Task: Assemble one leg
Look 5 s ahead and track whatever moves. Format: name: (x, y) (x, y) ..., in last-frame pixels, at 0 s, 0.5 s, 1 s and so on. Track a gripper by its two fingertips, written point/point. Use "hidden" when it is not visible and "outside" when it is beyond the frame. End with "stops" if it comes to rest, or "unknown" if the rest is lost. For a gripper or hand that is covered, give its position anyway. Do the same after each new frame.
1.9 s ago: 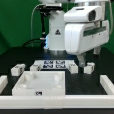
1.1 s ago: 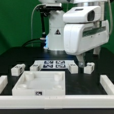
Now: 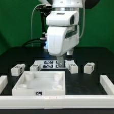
white square tabletop: (41, 84) (41, 84) (41, 84) (41, 84) (41, 84) (41, 84) (41, 84) (48, 85) (52, 85) (58, 85) (73, 86)
gripper: (62, 66)/(68, 61) (54, 68)/(55, 61) (52, 71)/(52, 64) (44, 78)/(45, 70) (44, 78)/(46, 71) (45, 75)/(45, 74) (45, 75)/(45, 74) (47, 76)/(47, 75) (50, 77)/(50, 76) (59, 76)/(59, 75) (73, 78)/(73, 77)

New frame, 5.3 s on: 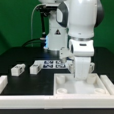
gripper: (77, 78)/(77, 77) (79, 78)/(79, 77) (80, 81)/(79, 74) (80, 82)/(79, 73) (77, 71)/(78, 64) (76, 69)/(79, 63) (73, 65)/(85, 62) (80, 63)/(96, 63) (83, 62)/(98, 65) (79, 63)/(94, 65) (77, 60)/(91, 62)

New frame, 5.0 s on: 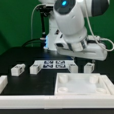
white table leg with tags: (89, 68) (89, 68) (89, 68) (89, 68) (88, 68) (88, 64) (89, 58) (90, 56) (93, 56) (95, 58) (97, 62)
gripper: (77, 60)/(91, 62) (82, 59)/(97, 62) (82, 65)/(96, 67) (84, 65)/(95, 67) (87, 65)/(93, 67) (87, 64)/(93, 65) (87, 53)/(94, 54) (89, 55)/(95, 56) (88, 54)/(96, 54) (94, 55)/(101, 54) (96, 59)/(105, 58)

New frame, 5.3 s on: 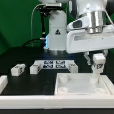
white square tabletop: (81, 86) (81, 86) (81, 86) (81, 86) (79, 86) stops
white table leg with tags: (98, 64) (102, 68) (105, 72) (104, 74) (102, 78) stops
gripper: (92, 64)/(101, 63) (96, 70)/(104, 69) (100, 72)/(109, 71) (98, 73)/(106, 72) (95, 76)/(104, 75) (94, 78)/(103, 77) (90, 78)/(106, 77) (88, 79)/(108, 76) (90, 74)/(110, 72) (90, 76)/(110, 73) (91, 77)/(111, 73)

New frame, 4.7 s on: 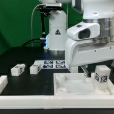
white square tabletop: (79, 86) (79, 86) (80, 86) (82, 85) (82, 85) stops
white table leg with tags: (101, 78) (102, 78) (103, 78) (103, 78) (103, 78) (103, 78) (103, 78) (104, 78) (104, 78) (103, 77) (102, 77)
gripper: (90, 77)/(110, 72) (95, 76)/(107, 74) (97, 76)/(106, 74) (99, 74)/(109, 75) (101, 73)/(108, 77) (96, 73)/outside (93, 75)/outside (94, 77)/outside (99, 76)/(109, 74) (99, 74)/(109, 76) (101, 74)/(108, 77)

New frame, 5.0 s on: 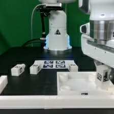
gripper: (101, 74)/(108, 77) (97, 73)/outside (93, 75)/outside (92, 77)/(113, 75) (97, 76)/(107, 75) (97, 76)/(107, 76) (99, 76)/(106, 79) (99, 75)/(106, 80) (95, 75)/outside (92, 77)/outside (93, 78)/(111, 78)

